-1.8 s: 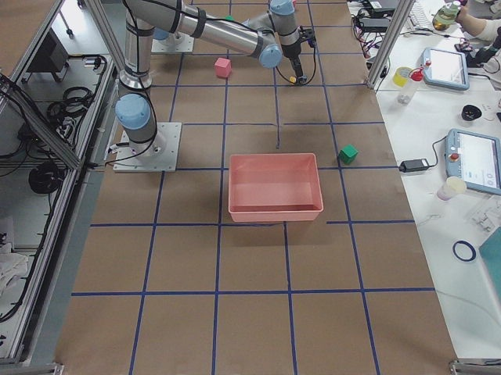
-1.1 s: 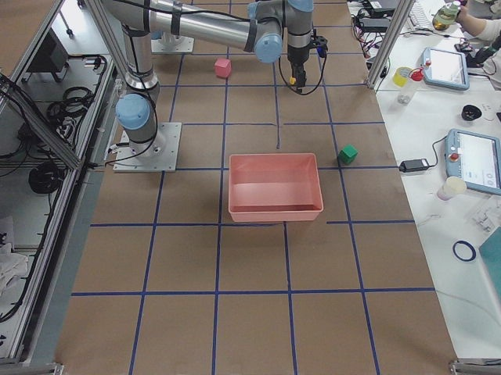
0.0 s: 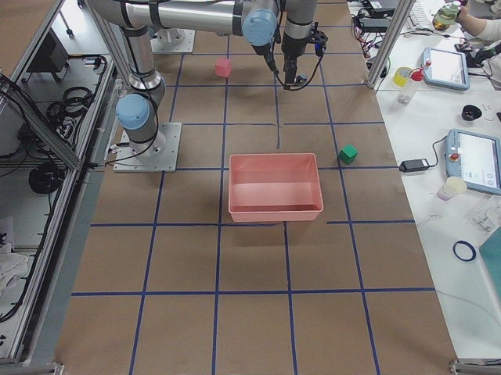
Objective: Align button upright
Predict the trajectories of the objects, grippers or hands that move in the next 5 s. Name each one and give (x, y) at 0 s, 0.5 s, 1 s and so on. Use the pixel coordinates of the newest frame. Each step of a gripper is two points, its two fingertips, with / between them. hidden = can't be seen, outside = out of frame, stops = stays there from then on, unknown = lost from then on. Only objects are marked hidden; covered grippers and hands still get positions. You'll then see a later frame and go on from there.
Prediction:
robot's left gripper: (275, 64)/(279, 74) (285, 67)/(287, 77) (287, 63)/(290, 75) (288, 67)/(292, 77) (291, 71)/(295, 81) (294, 74)/(298, 83) (294, 76)/(297, 85) (295, 78)/(297, 82) (297, 74)/(299, 78) (295, 72)/(296, 77) (288, 71)/(289, 75)
robot's right gripper: (286, 72)/(286, 89) (281, 59)/(282, 76) (279, 56)/(280, 73) (274, 56)/(276, 73) (271, 58)/(274, 73) stops

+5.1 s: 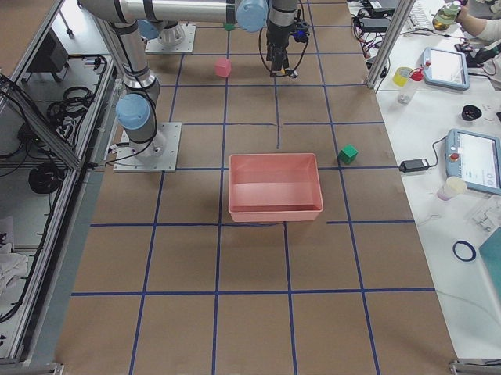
black push button with yellow cap: (290, 73) (283, 74) (279, 75) (278, 76) stops
robot's left gripper: (287, 69)/(288, 73) (279, 66)/(281, 69) (275, 70)/(278, 73) (277, 72)/(279, 75) (275, 74)/(278, 76) (274, 70)/(280, 75) (276, 52)/(282, 60) (269, 19)/(272, 29) outside/(267, 6) outside outside

